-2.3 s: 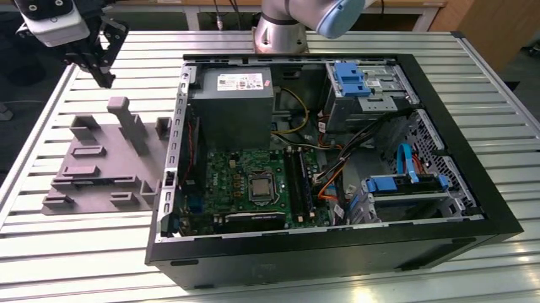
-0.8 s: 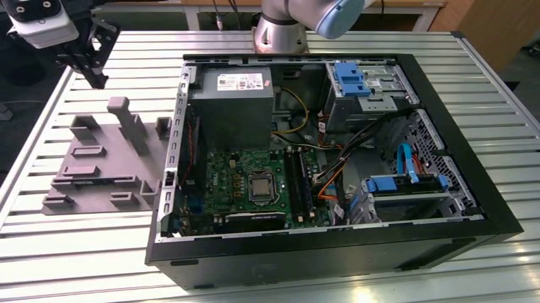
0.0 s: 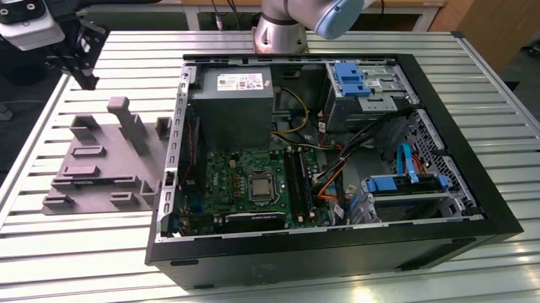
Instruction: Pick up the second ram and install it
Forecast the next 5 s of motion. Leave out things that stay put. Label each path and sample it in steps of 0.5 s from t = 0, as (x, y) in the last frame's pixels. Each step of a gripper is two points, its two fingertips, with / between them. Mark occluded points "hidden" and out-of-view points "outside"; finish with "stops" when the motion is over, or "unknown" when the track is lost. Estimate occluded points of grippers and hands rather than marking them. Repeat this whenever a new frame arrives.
gripper: (94, 90)/(94, 90) (93, 91)/(92, 91) (91, 91)/(91, 91) (90, 91)/(90, 91) (89, 91)/(89, 91) (88, 90)/(88, 90) (88, 90)/(88, 90) (88, 90)/(88, 90) (87, 90)/(87, 90) (81, 90)/(81, 90) (79, 92)/(79, 92)

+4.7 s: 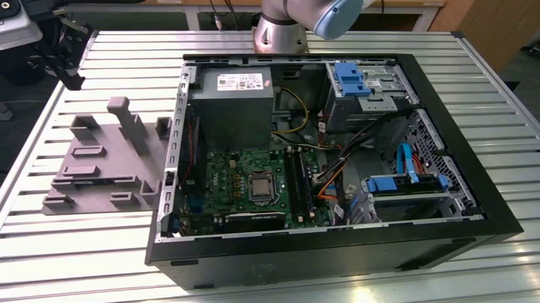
gripper: (80, 90)/(79, 90) (78, 93)/(78, 93) (78, 94)/(77, 94) (77, 94)/(76, 94) (74, 95)/(74, 95) (74, 95)/(74, 95) (73, 95)/(73, 95) (73, 95)/(72, 95) (73, 95)/(72, 95) (75, 95)/(70, 95) (77, 95)/(67, 95)

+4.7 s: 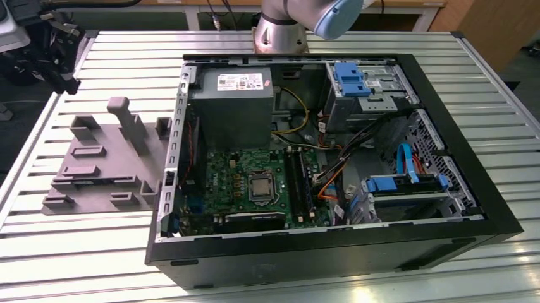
gripper: (77, 95)/(67, 95) (79, 95)/(65, 95) (86, 94)/(56, 94) (90, 93)/(50, 92) (90, 93)/(50, 92) (86, 94)/(56, 94) (80, 95)/(63, 94) (72, 95)/(71, 95) stops

